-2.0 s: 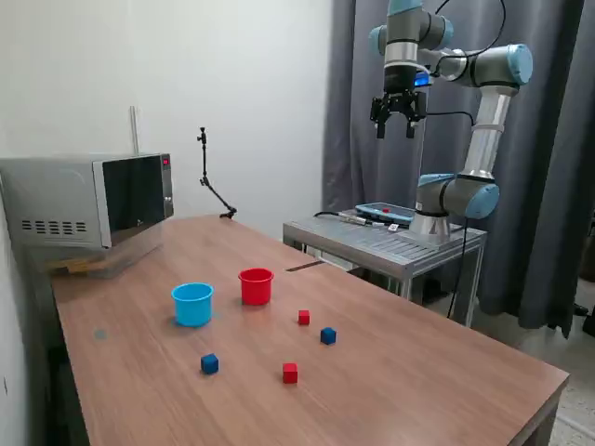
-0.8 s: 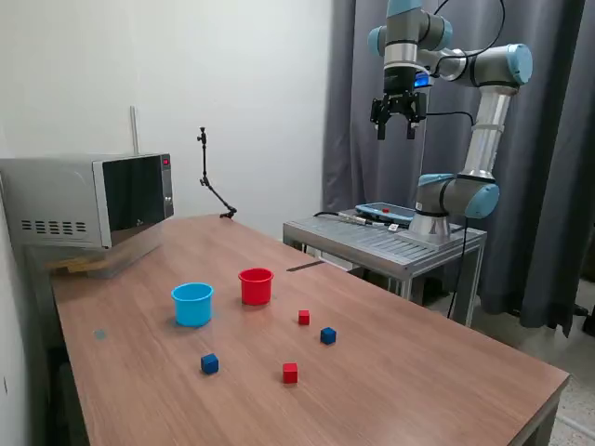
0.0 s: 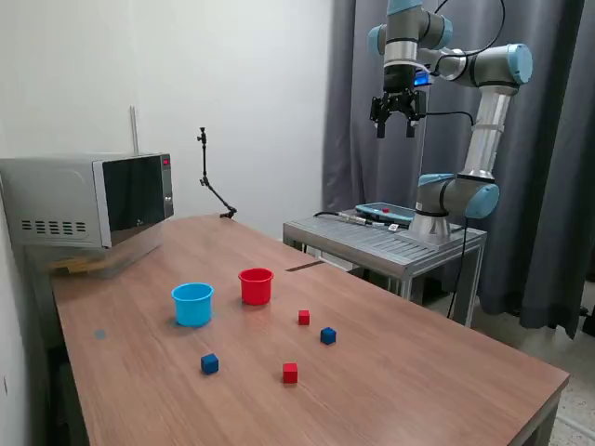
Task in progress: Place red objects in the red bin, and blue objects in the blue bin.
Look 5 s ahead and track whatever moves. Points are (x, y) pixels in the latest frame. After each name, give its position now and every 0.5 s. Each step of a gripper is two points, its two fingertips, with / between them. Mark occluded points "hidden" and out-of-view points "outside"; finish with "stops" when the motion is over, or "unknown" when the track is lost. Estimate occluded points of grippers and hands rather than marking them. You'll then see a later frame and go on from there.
gripper: (382, 138)/(410, 137) (387, 137)/(416, 136) (388, 138)/(417, 137) (387, 139)/(416, 138) (366, 154)/(392, 155) (333, 159)/(357, 160) (314, 167)/(337, 165) (297, 189)/(312, 190) (292, 232)/(305, 238) (290, 266)/(301, 276) (302, 277)/(312, 291)

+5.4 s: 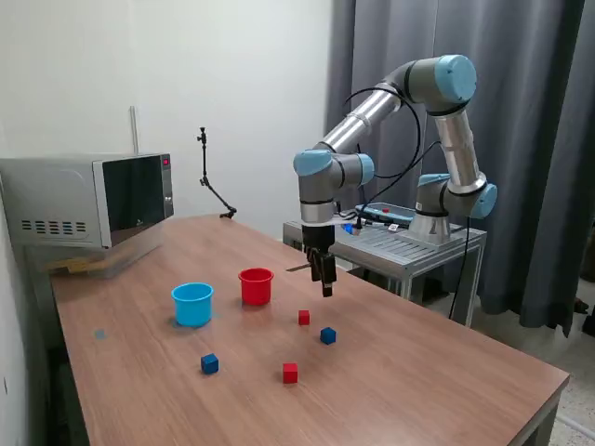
gripper: (317, 282)/(327, 296) (316, 287)/(326, 301) (309, 295)/(317, 311) (306, 295)/(310, 311) (299, 297)/(303, 313) (299, 300)/(302, 316) (305, 304)/(307, 321) (305, 305)/(307, 321) (304, 305)/(305, 322) (302, 305)/(305, 322) (303, 318)/(303, 318)

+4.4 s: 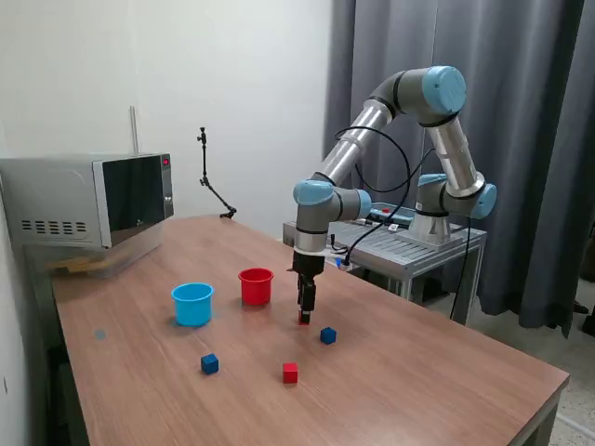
small red cube: (304, 318) (304, 318) (301, 317) (291, 287) (282, 270) (274, 254) (265, 237) (261, 242) (259, 249) (258, 256) (258, 266)
gripper: (302, 305)/(305, 322) (303, 318)/(303, 318) (301, 316)/(301, 316) (291, 290)/(291, 290) (281, 257)/(281, 257) (272, 243)/(272, 243) (264, 238)/(264, 238) (260, 243)/(260, 243) (257, 248)/(257, 248) (257, 259)/(257, 259) (258, 267)/(258, 267)

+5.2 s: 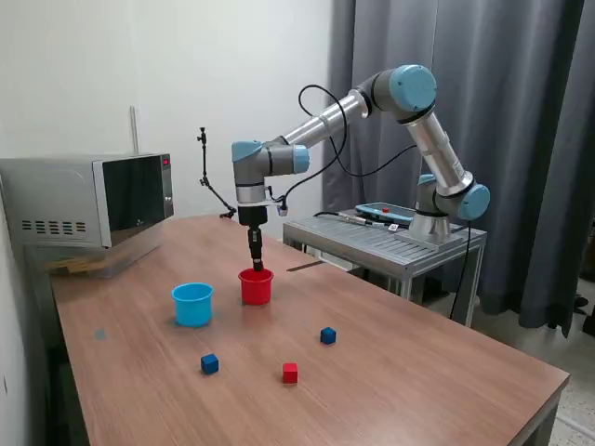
gripper: (258, 269)/(258, 269) (257, 260)/(257, 271) (257, 260)/(258, 271) (263, 264)/(268, 275) (269, 255)/(278, 265) (274, 228)/(286, 235) (286, 218)/(304, 225) (291, 230)/(313, 239) (320, 251)/(347, 262) (336, 245)/(363, 256) (344, 239)/(370, 250)

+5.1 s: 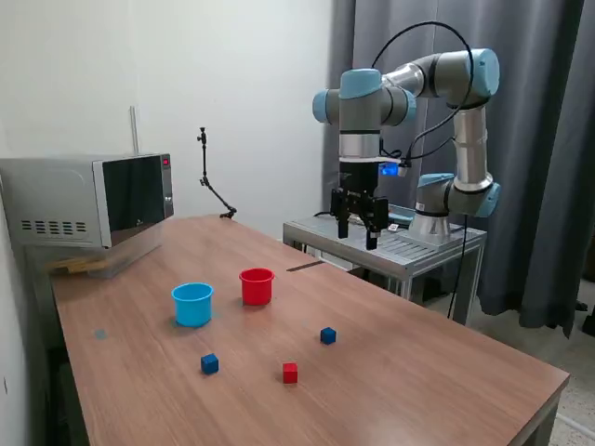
gripper: (345, 239)/(371, 249) (345, 234)/(371, 244) (337, 245)/(362, 256) (335, 260)/(359, 273) (336, 272)/(361, 285) (337, 283)/(362, 297) (340, 294)/(364, 308) (340, 305)/(365, 318) (332, 310)/(358, 323) (328, 318)/(353, 332) (324, 324)/(349, 338)

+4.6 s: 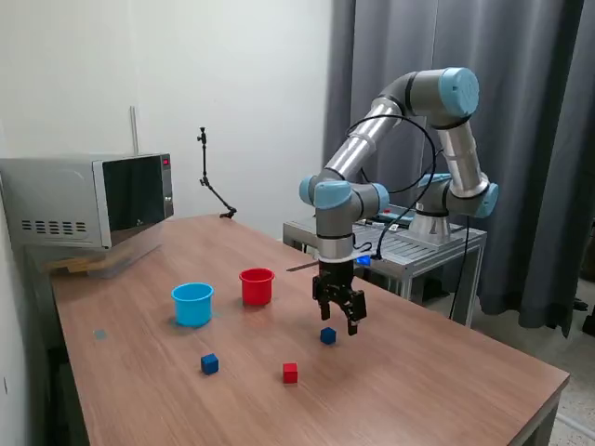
small blue cube: (328, 335) (328, 335) (328, 335) (328, 335) (327, 335) (325, 333) (319, 318) (308, 286) (287, 263) (267, 240) (247, 222)
gripper: (327, 320)/(352, 334) (323, 325)/(348, 339) (314, 325)/(340, 339) (313, 327)/(338, 341) (325, 340)/(325, 340) (324, 339)/(324, 339) (321, 324)/(321, 324) (306, 292)/(306, 292) (280, 260)/(280, 260) (261, 239)/(261, 239) (244, 224)/(244, 224)

